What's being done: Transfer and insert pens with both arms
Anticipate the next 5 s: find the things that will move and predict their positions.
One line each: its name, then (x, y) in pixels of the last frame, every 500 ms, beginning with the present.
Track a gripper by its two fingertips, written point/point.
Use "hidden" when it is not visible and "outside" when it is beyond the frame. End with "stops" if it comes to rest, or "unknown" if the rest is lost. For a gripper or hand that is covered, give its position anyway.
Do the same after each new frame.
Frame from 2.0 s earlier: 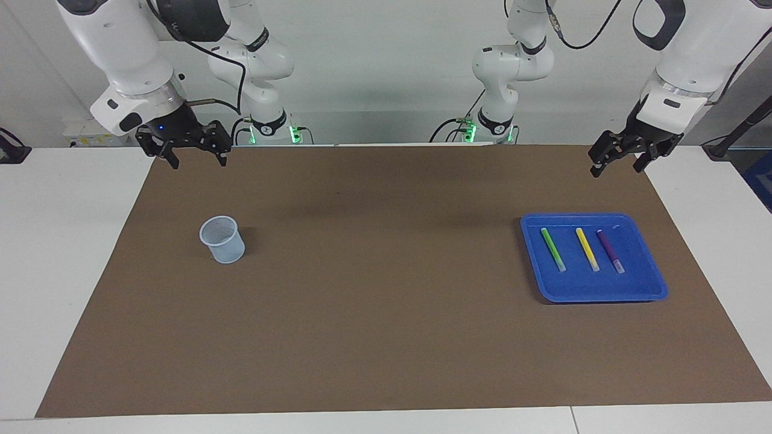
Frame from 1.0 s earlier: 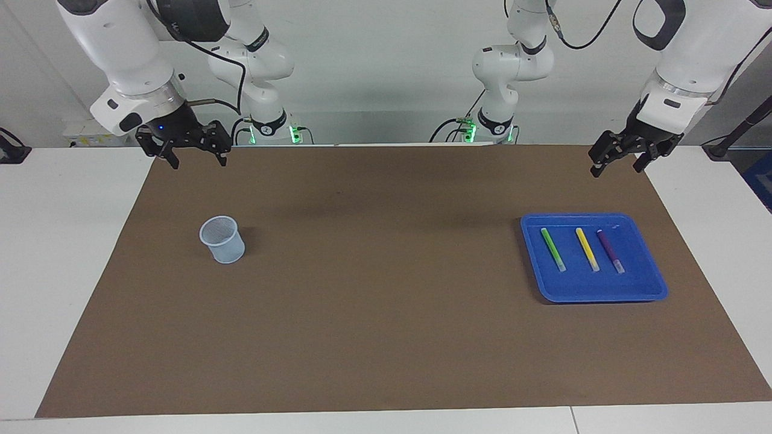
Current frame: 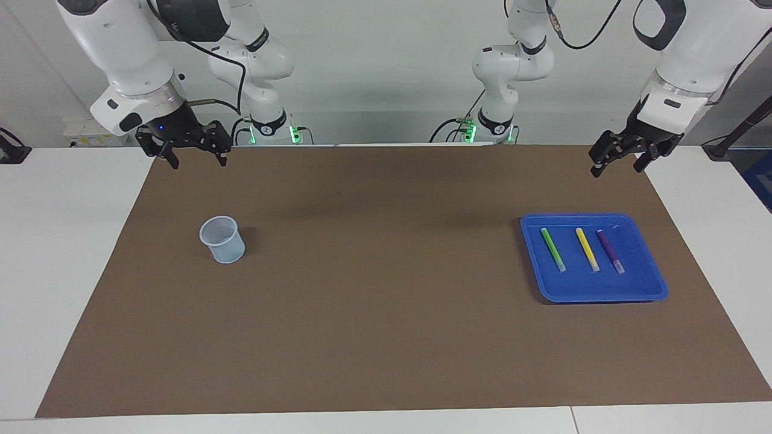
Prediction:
robot's left gripper: (597, 173)/(637, 168) (597, 173)/(637, 168) (597, 173)/(637, 168) (597, 173)/(637, 168) (597, 174)/(636, 169) (587, 184)/(624, 180) (580, 196)/(614, 191) (570, 221)/(603, 216) (567, 240)/(598, 234) (559, 256)/(588, 250) (549, 256)/(577, 250)

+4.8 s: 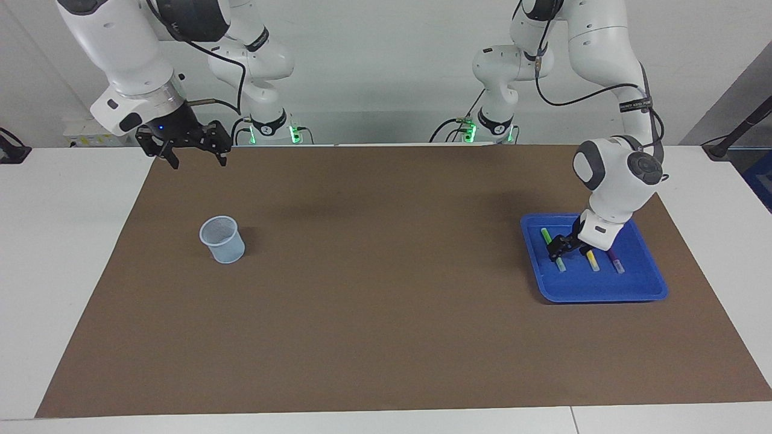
green pen: (552, 250) (552, 250) (553, 250) (555, 250) (556, 250) (559, 249) (571, 242) (579, 225) (560, 210) (528, 192) (494, 169)
robot's left gripper: (554, 259)/(582, 252) (545, 254)/(570, 249) (547, 255)/(567, 250) (554, 255)/(561, 253) (555, 255)/(560, 254) (556, 256)/(561, 254) (571, 249)/(577, 247) (585, 230)/(588, 226) (567, 219)/(567, 213) (540, 199)/(538, 194) (497, 173)/(495, 168)
robot's right gripper: (178, 165)/(222, 162) (178, 165)/(222, 162) (178, 165)/(222, 162) (178, 165)/(222, 162) (178, 165)/(222, 162) (178, 165)/(222, 162) (178, 165)/(222, 162) (177, 165)/(222, 162) (165, 162)/(211, 161) (192, 176)/(236, 170) (257, 176)/(293, 164)

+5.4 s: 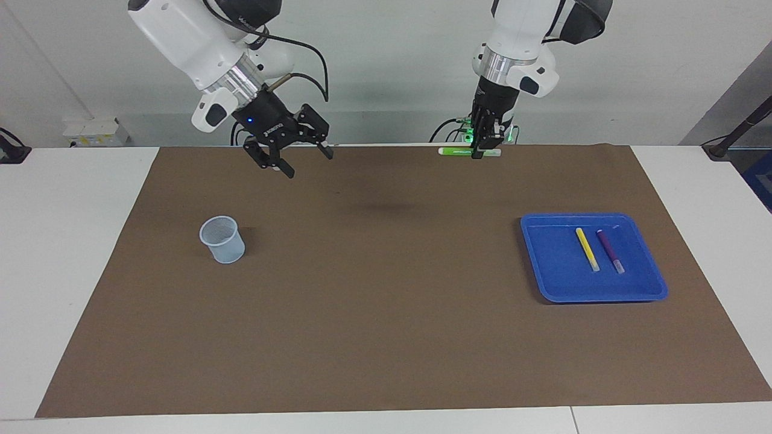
green pen: (469, 152) (449, 140) stops
robot's left gripper: (478, 158)/(476, 153) (457, 146)/(455, 141) (453, 144)/(451, 139) (453, 143)/(451, 138) (454, 141)/(452, 137) stops
robot's right gripper: (294, 174)/(330, 158) (322, 177)/(356, 163) (359, 165)/(391, 150) (396, 151)/(423, 139) (407, 147)/(429, 139) (419, 136)/(439, 130) (422, 137)/(437, 133) (427, 137)/(435, 135) stops

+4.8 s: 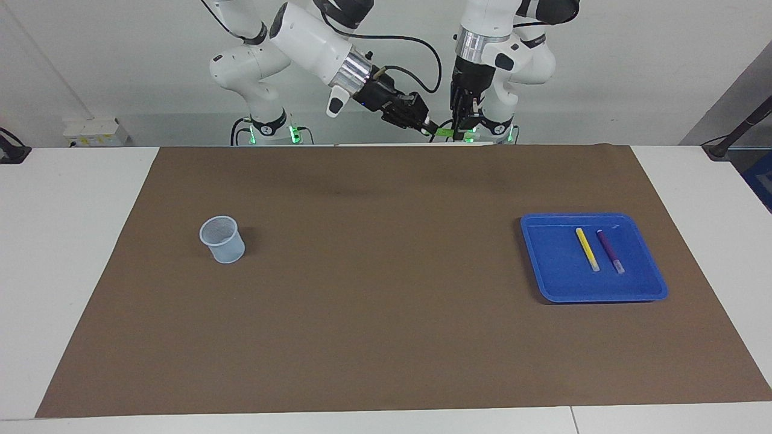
green pen: (451, 134) (450, 141) (443, 144) (362, 169) (283, 185) (233, 199) (221, 214) (225, 233) (224, 238) stops
robot's left gripper: (458, 139)/(455, 135) (458, 141)/(453, 131) (459, 143)/(453, 128) (467, 148)/(464, 132) (489, 154)/(493, 139) (536, 156)/(547, 145) (568, 159)/(582, 153) (575, 179)/(592, 175) (590, 209)/(609, 204) (597, 229)/(616, 224) (594, 245)/(615, 242)
robot's right gripper: (431, 133)/(436, 131) (431, 133)/(436, 131) (425, 136)/(430, 134) (358, 164)/(364, 161) (275, 179)/(282, 176) (224, 189)/(231, 185) (211, 207)/(218, 203) (216, 214)/(226, 208) (188, 203)/(223, 184) (220, 184)/(255, 164) (256, 177)/(292, 162)

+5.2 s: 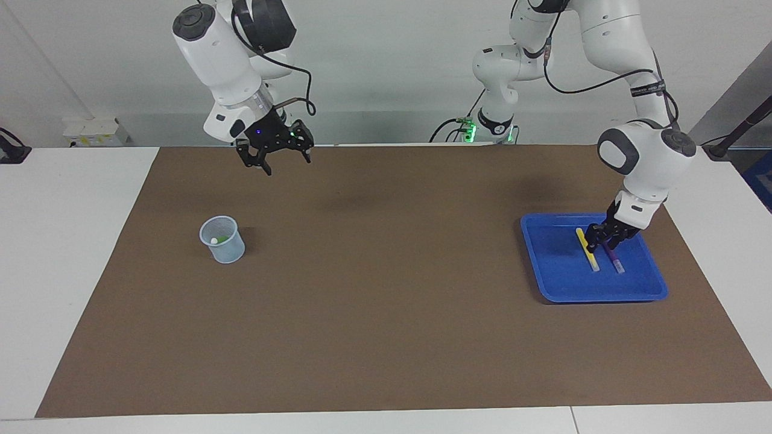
yellow pen: (587, 250) (587, 250) (587, 250) (587, 250) (587, 249) (585, 246) (590, 228) (574, 203) (550, 187) (519, 173) (485, 149)
robot's left gripper: (591, 250)/(611, 246) (584, 253)/(604, 249) (579, 253)/(597, 249) (587, 252)/(592, 251) (586, 253)/(591, 251) (588, 249)/(592, 247) (589, 232)/(592, 229) (585, 207)/(586, 203) (542, 189)/(542, 184) (507, 170)/(506, 166) (485, 151)/(483, 147)
robot's right gripper: (273, 171)/(310, 160) (295, 167)/(329, 160) (314, 162)/(346, 159) (332, 159)/(360, 160) (334, 159)/(362, 160) (334, 159)/(362, 160) (333, 159)/(361, 160) (333, 159)/(362, 160) (354, 156)/(383, 154) (364, 155)/(390, 151) (384, 150)/(410, 143)

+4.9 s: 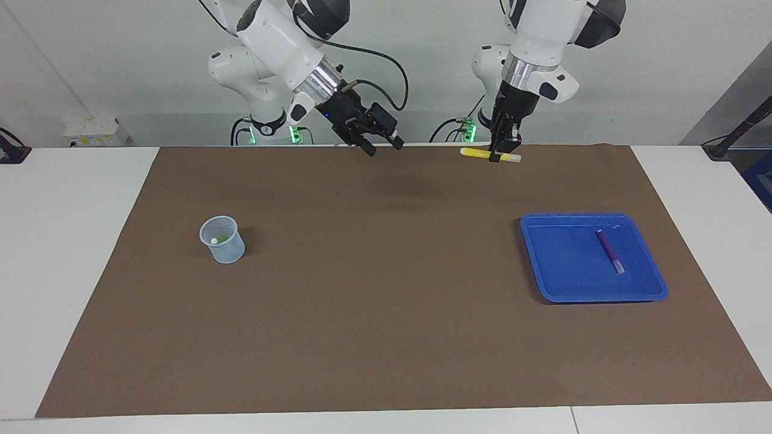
yellow pen: (491, 154) (472, 137) (462, 131) (462, 128) (463, 127) (466, 126) (467, 125) (467, 126) (463, 131) (450, 139) (414, 156)
robot's left gripper: (490, 157)/(489, 152) (471, 141)/(469, 136) (466, 135)/(464, 131) (466, 133)/(464, 129) (466, 132)/(465, 128) (469, 132)/(467, 128) (470, 132)/(467, 128) (470, 132)/(467, 128) (470, 134)/(464, 122) (471, 135)/(463, 119) (471, 134)/(472, 119)
robot's right gripper: (379, 152)/(404, 146) (402, 140)/(428, 132) (422, 128)/(444, 119) (429, 129)/(449, 121) (437, 125)/(454, 118) (443, 125)/(451, 122) (445, 124)/(450, 122) (445, 124)/(450, 122) (443, 127)/(448, 125) (435, 134)/(440, 131) (369, 162)/(376, 159)

